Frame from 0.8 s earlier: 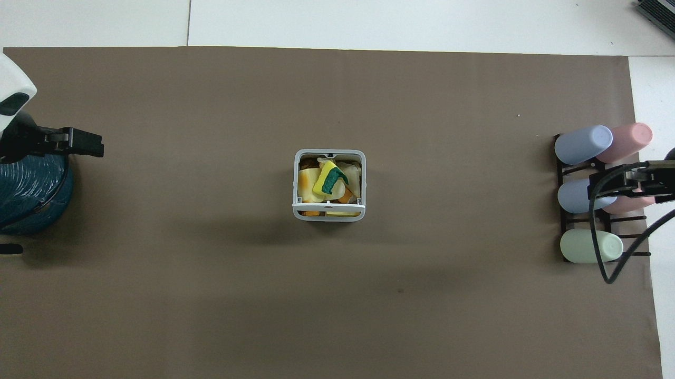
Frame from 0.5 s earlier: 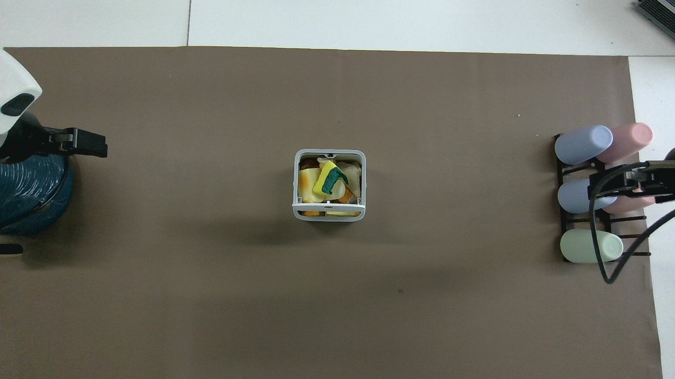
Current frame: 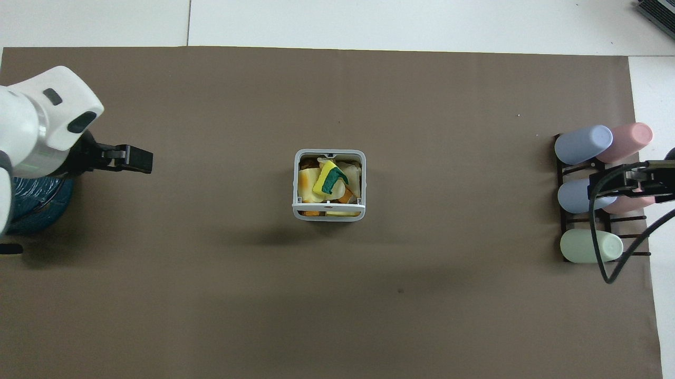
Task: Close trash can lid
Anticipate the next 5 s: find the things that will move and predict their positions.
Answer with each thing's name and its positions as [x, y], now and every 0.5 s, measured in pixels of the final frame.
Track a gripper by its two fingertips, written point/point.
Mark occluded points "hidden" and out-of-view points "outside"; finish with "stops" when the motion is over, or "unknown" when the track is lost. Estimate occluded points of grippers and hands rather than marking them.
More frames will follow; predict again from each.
white trash can lid: [329, 207] [329, 207] [329, 207] [329, 207] [329, 200] [329, 188] stops
robot's left gripper: [152, 166]/[99, 165] [249, 207]/[224, 204] [306, 225]/[292, 224] [326, 207]/[314, 207] [340, 184]/[328, 185] [340, 172]/[333, 173] [338, 162]/[332, 164] [338, 163]/[333, 164] [338, 163]/[333, 164] [326, 151]/[320, 153] [244, 127]/[235, 130]

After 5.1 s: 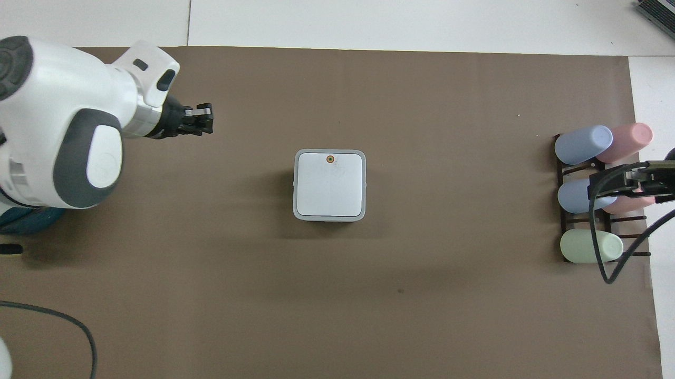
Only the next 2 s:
robot's left gripper: [213, 126]/[204, 128] [84, 139]/[71, 138] [65, 154]/[34, 152] [83, 155]/[28, 148] [77, 155]/[22, 149]

